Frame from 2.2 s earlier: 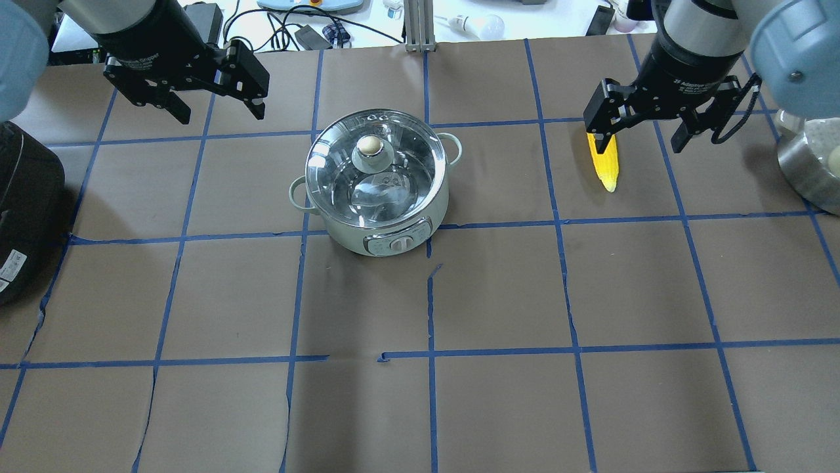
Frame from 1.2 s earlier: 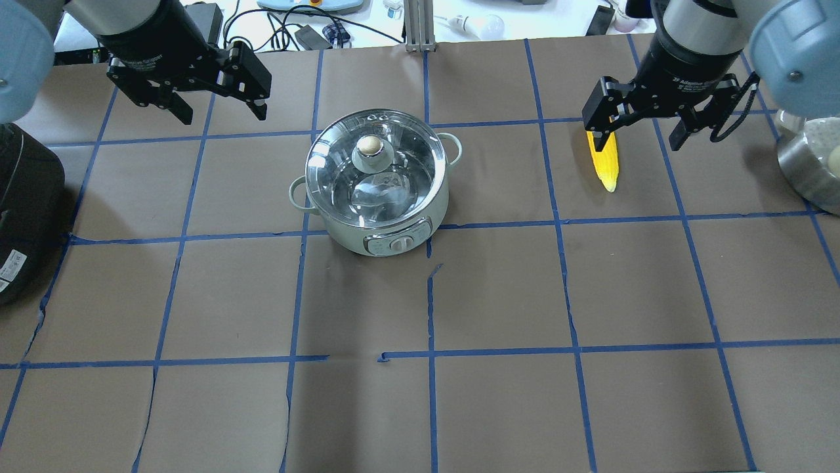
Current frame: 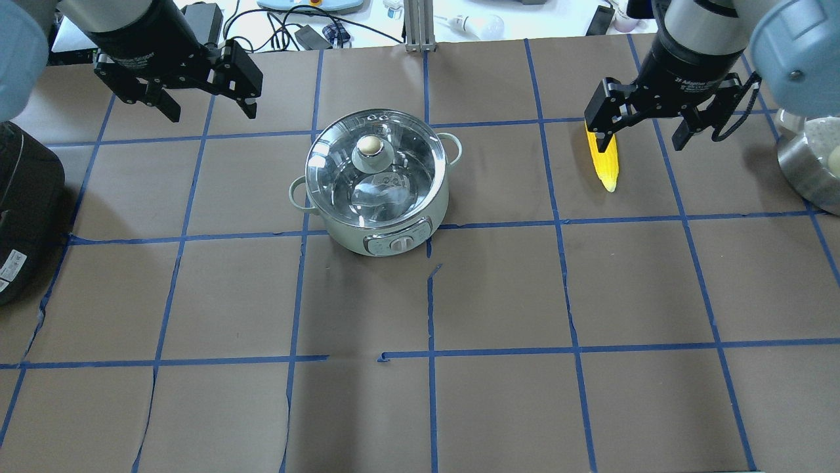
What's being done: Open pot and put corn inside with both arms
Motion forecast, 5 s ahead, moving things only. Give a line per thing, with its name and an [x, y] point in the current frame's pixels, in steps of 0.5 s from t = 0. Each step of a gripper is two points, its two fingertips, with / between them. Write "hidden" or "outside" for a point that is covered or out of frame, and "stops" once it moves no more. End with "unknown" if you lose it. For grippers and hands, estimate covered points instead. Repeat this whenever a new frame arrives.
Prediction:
robot's left gripper: [182, 114]/[252, 111] [184, 112]/[253, 109] [184, 112]/[253, 109] [185, 113]/[254, 110] [218, 97]/[282, 93] [306, 104]/[362, 100] [342, 130]/[394, 126] [356, 143]/[405, 142] [351, 144]/[399, 144] [351, 147]/[399, 148] [359, 150]/[393, 151]
robot's right gripper: [603, 147]/[673, 145] [603, 148]/[673, 146] [601, 148]/[670, 147] [601, 149]/[671, 148] [603, 148]/[673, 146] [600, 145]/[669, 145] [599, 118]/[660, 119] [608, 125]/[660, 127] [597, 138]/[643, 138] [592, 142]/[636, 140] [585, 142]/[627, 142]

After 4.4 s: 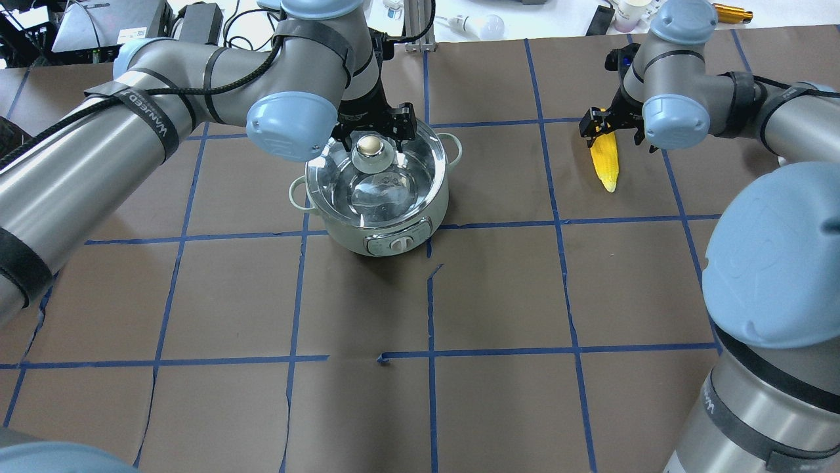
glass pot lid: [374, 167] [370, 159] [367, 151] [308, 131] [217, 145] [177, 188] [174, 210] [174, 218] stops
yellow corn cob: [602, 150] [603, 150] [604, 150] [603, 136] [538, 112] [421, 130] [375, 162] [375, 180] [385, 184] stops
robot's left gripper: [351, 147]/[399, 148] [356, 150]/[395, 150] [355, 140]/[383, 140] [277, 103]/[307, 102] [170, 131]/[198, 129] [149, 176]/[174, 176] [154, 200]/[178, 200] [154, 206]/[177, 206] [157, 209]/[179, 208] [149, 206]/[181, 206] [144, 192]/[189, 193]
robot's right gripper: [593, 142]/[637, 140] [585, 142]/[628, 142] [590, 142]/[618, 143] [596, 126]/[616, 126] [525, 83]/[547, 84] [404, 119]/[423, 122] [369, 147]/[387, 150] [374, 165]/[392, 167] [377, 170]/[402, 171] [365, 151]/[415, 153] [436, 111]/[493, 118]

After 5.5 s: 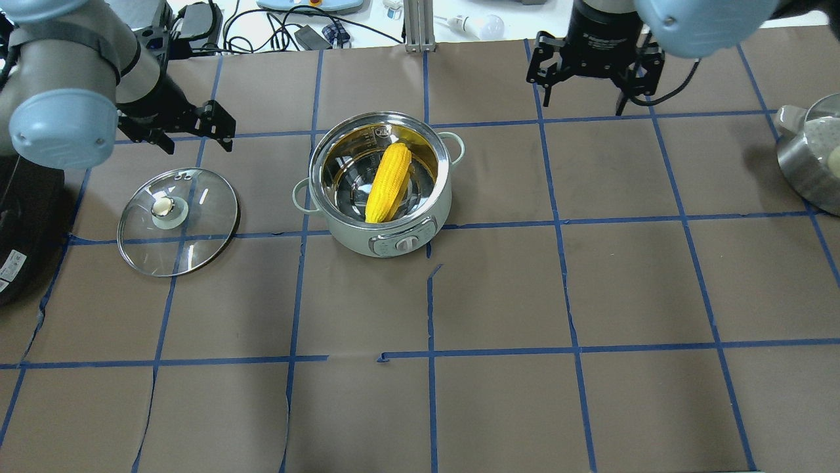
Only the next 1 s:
robot's left gripper: [175, 150]/[228, 147] [200, 135]/[263, 132] [194, 136]/[261, 134]
robot's right gripper: [550, 103]/[615, 111] [581, 144]/[651, 148] [582, 149]/[652, 146]

